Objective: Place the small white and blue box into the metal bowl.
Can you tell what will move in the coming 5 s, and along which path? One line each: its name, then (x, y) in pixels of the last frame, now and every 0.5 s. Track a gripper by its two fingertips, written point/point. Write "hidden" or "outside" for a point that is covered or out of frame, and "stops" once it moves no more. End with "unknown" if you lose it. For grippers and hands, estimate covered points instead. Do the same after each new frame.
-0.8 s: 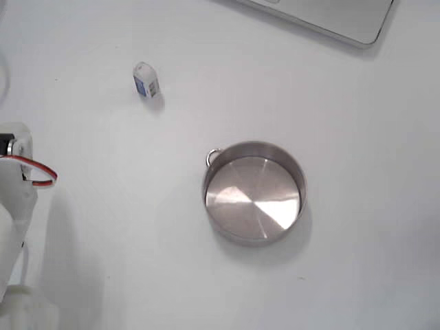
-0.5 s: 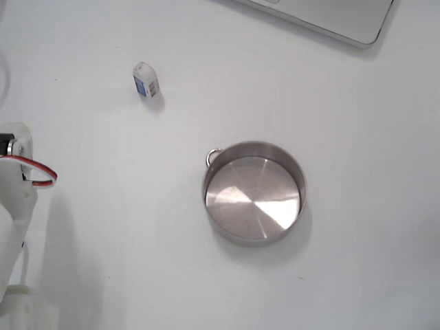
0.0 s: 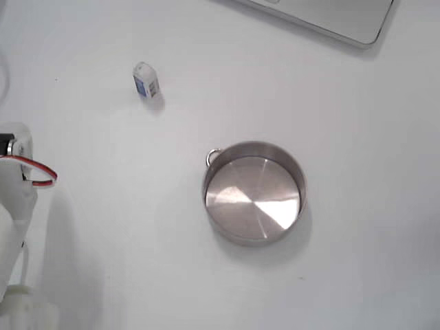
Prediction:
white robot gripper: (12, 124)/(21, 124) (12, 124)/(21, 124) (12, 124)/(21, 124) (12, 124)/(21, 124) (12, 124)/(21, 124) (12, 124)/(21, 124) (12, 124)/(21, 124) (40, 104)/(49, 105) (93, 78)/(101, 80) (127, 67)/(133, 70) (125, 73)/(135, 77)

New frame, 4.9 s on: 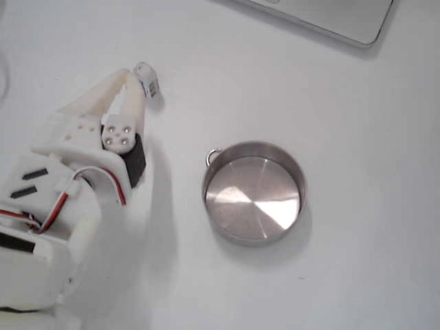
small white and blue box: (146, 80) (146, 80) (146, 80) (146, 80) (144, 79) (159, 79) (186, 81) (216, 124) (246, 167) (276, 210) (276, 211)
white robot gripper: (126, 69)/(131, 73) (120, 88)/(151, 94) (121, 84)/(166, 94) (129, 71)/(174, 81) (131, 67)/(167, 75) (149, 67)/(176, 74) (179, 67)/(202, 77) (166, 56)/(184, 64) (153, 45)/(165, 51) (140, 34)/(146, 38) (89, 67)/(96, 70)

